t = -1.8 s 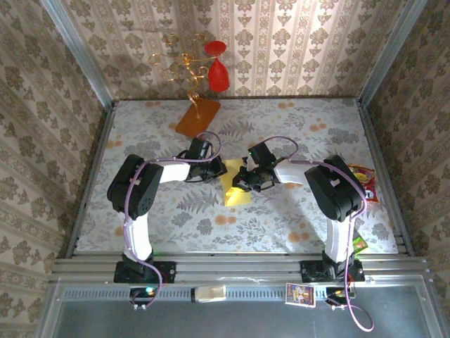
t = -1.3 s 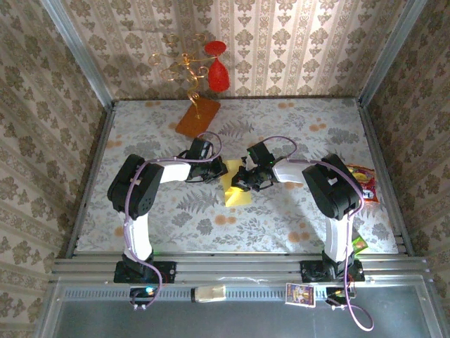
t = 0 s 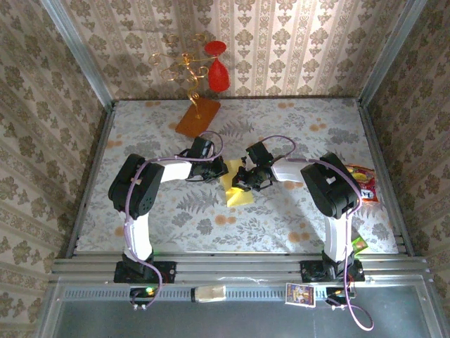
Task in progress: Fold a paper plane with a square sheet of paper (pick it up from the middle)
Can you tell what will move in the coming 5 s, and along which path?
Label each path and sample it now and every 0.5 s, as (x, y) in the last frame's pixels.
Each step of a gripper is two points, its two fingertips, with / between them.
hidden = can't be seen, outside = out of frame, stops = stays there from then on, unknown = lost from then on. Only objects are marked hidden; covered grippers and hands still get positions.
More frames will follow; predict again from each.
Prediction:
robot's left gripper: (227, 172)/(227, 172) (227, 172)/(227, 172) (227, 172)/(227, 172) (227, 172)/(227, 172) (227, 172)/(227, 172) (227, 172)/(227, 172) (227, 172)/(227, 172) (213, 165)/(214, 164) (225, 178)/(225, 178) (229, 181)/(229, 181) (228, 184)/(228, 184)

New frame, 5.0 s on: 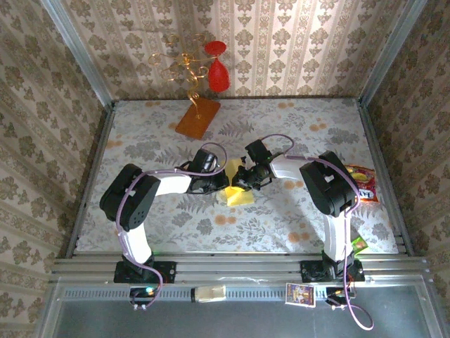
robot's left gripper: (228, 184)/(228, 184) (227, 184)/(228, 184) (227, 185)/(227, 185) (228, 184)/(228, 184) (228, 184)/(228, 184) (229, 183)/(230, 183) (227, 179)/(227, 179) (233, 186)/(234, 185) (235, 193)/(236, 193) stops
robot's right gripper: (234, 186)/(235, 187) (237, 185)/(238, 185) (244, 183)/(245, 183) (249, 172)/(250, 172) (236, 180)/(237, 181) stops

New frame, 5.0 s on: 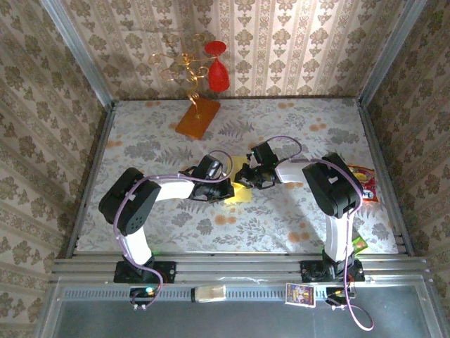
robot's left gripper: (234, 195)/(234, 195) (234, 193)/(235, 193) (235, 190)/(235, 190) (235, 191)/(235, 191) (235, 192)/(235, 192) (233, 193)/(233, 193) (226, 200)/(226, 200) (223, 188)/(223, 188) (231, 190)/(231, 190) stops

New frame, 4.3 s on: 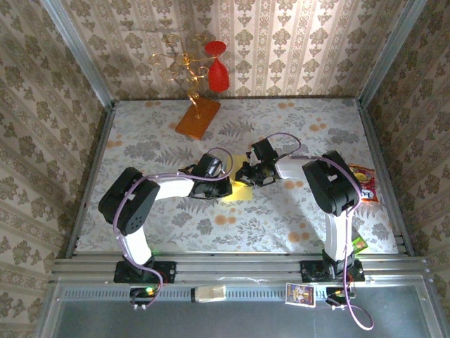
robot's left gripper: (231, 192)/(231, 192) (231, 192)/(231, 192) (231, 192)/(231, 192) (231, 186)/(231, 186) (231, 190)/(231, 190) (231, 190)/(231, 190) (230, 189)/(231, 188) (228, 178)/(232, 176) stops
robot's right gripper: (237, 180)/(238, 181) (239, 176)/(240, 177) (237, 185)/(237, 186) (236, 186)/(237, 186) (236, 185)/(236, 185) (246, 177)/(247, 177) (257, 166)/(258, 167) (251, 174)/(257, 177) (247, 179)/(252, 183) (244, 180)/(248, 183) (241, 177)/(244, 180)

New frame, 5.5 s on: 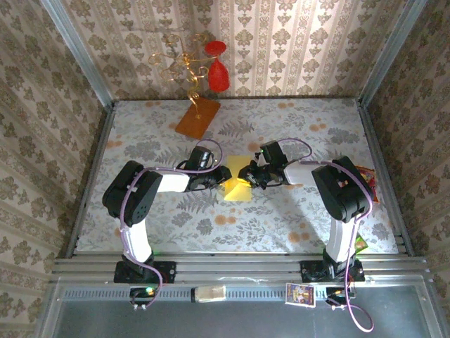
yellow folded paper sheet: (238, 178) (238, 178) (240, 163) (236, 156) (234, 154) (234, 154) (234, 154) (235, 151) (227, 155) (205, 153) (209, 163)
robot's left gripper: (228, 178)/(231, 176) (226, 178)/(232, 174) (211, 163)/(224, 154) (225, 166)/(236, 158) (225, 161)/(232, 156) (225, 158)/(228, 155) (224, 156)/(226, 154) (225, 155)/(226, 155) (219, 157)/(220, 157) (203, 153)/(204, 153) (209, 166)/(209, 166)
robot's right gripper: (238, 178)/(241, 180) (238, 180)/(239, 180) (240, 160)/(241, 160) (235, 154)/(236, 155) (235, 154)/(236, 155) (235, 155)/(236, 155) (235, 154)/(236, 155) (235, 154)/(236, 155) (244, 150)/(249, 155) (261, 148)/(273, 154) (288, 145)/(300, 152)

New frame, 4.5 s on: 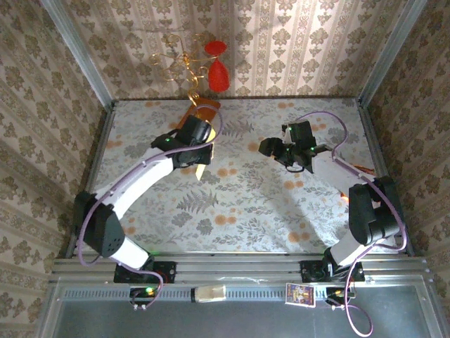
yellow folded paper sheet: (205, 153) (209, 163) (212, 173) (213, 175) (213, 175) (223, 178) (230, 179) stops
robot's left gripper: (203, 153)/(204, 153) (209, 166)/(210, 167) (224, 179)/(235, 184) (173, 171)/(194, 164) (168, 171)/(188, 162) (176, 171)/(194, 160) (192, 174)/(210, 164) (205, 178)/(219, 170) (216, 186)/(226, 180) (219, 185)/(227, 180) (221, 190)/(228, 186)
robot's right gripper: (261, 148)/(273, 154) (288, 145)/(301, 152) (292, 150)/(305, 157) (235, 169)/(239, 169) (217, 183)/(221, 182) (227, 186)/(231, 184) (240, 179)/(247, 178) stops

